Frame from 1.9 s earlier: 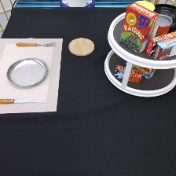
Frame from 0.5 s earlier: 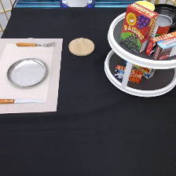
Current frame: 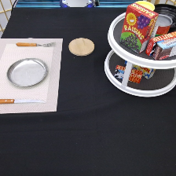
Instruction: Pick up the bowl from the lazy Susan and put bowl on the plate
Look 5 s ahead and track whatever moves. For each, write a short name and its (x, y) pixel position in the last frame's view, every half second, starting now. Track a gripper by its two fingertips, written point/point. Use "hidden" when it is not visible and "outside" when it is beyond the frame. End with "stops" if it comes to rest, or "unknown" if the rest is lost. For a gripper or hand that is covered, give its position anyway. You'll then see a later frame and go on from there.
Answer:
black bowl: (164, 17) (164, 17) (164, 17) (164, 17) (164, 17) (157, 16) (151, 15) (148, 15) (147, 15) (147, 15) (146, 15)
red raisins box: (139, 29) (139, 29) (139, 29) (139, 29) (139, 29) (150, 32) (160, 35) (164, 35) (165, 35) (165, 35) (167, 35)
green canister with yellow lid: (141, 19) (141, 19) (141, 19) (141, 20) (141, 20) (143, 24) (145, 27) (148, 28) (148, 28) (148, 28) (150, 29)
red and green can: (161, 27) (161, 27) (161, 27) (161, 27) (161, 27) hidden hidden hidden hidden hidden (166, 24)
red butter box: (162, 43) (162, 43) (162, 43) (162, 43) (163, 43) (169, 45) (174, 45) hidden hidden hidden hidden
red butter box: (128, 74) (128, 74) (129, 74) (129, 75) (129, 75) (138, 77) (146, 79) (151, 79) (152, 79) (152, 79) (154, 79)
blue and yellow pineapple can: hidden hidden hidden hidden hidden hidden (119, 55) (118, 58) (118, 58) (118, 58) (118, 60)
gripper: (98, 5)/outside (104, 17)/(125, 7) (108, 26)/(127, 16) (108, 33)/(125, 23) (104, 35)/(122, 26) (104, 40)/(121, 31) (106, 49)/(125, 40) (103, 45)/(122, 34) (99, 38)/(118, 28) (102, 34)/(121, 23) (102, 37)/(120, 27)

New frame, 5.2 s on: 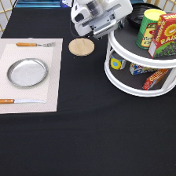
black bowl: (145, 16) (140, 18) (137, 20) (135, 22) stops
red raisins box: (168, 35) (174, 34) (174, 38) (174, 41) stops
green canister with yellow lid: (151, 29) (157, 30) (162, 30) (165, 30) stops
red and green can: (166, 24) (167, 22) (166, 21) (166, 20) stops
red butter box: (155, 79) (163, 76) (167, 74) (169, 72) stops
blue and yellow pineapple can: (118, 61) (120, 66) (125, 70) (129, 72) stops
gripper: (101, 38)/(120, 28) (100, 45)/(119, 35) (102, 50)/(122, 40) (105, 53)/(125, 43) (101, 45)/(123, 32) (95, 24)/(120, 11) (98, 16)/(122, 5) (101, 19)/(123, 9) (108, 19)/(131, 12) (107, 22)/(130, 16) (106, 24)/(128, 19)

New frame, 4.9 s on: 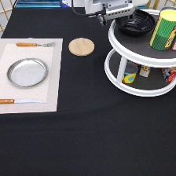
black bowl: (135, 22) (135, 22) (135, 22) (130, 20) (119, 8) (92, 11) (65, 19) (44, 33) (32, 51) (21, 61) (17, 63)
blue and yellow pineapple can: (130, 73) (130, 73) (130, 73) (132, 75) stops
gripper: (106, 24)/(128, 19) (110, 24)/(125, 20) (116, 22)/(117, 22) (110, 20)/(111, 20) (99, 1)/(100, 0) (72, 4)/(73, 4) (45, 12)/(46, 11) (25, 26)/(26, 27) (21, 44)/(22, 44) (19, 50)/(19, 51) (18, 53)/(18, 54)

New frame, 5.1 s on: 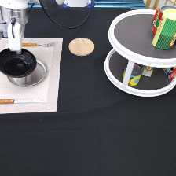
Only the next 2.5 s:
black bowl: (17, 63) (24, 57) (26, 63) (27, 64) stops
gripper: (19, 52)/(19, 52) (26, 47)/(26, 47) (28, 53)/(28, 53) (29, 54)/(29, 54) (28, 49)/(28, 55) (25, 38)/(24, 47)

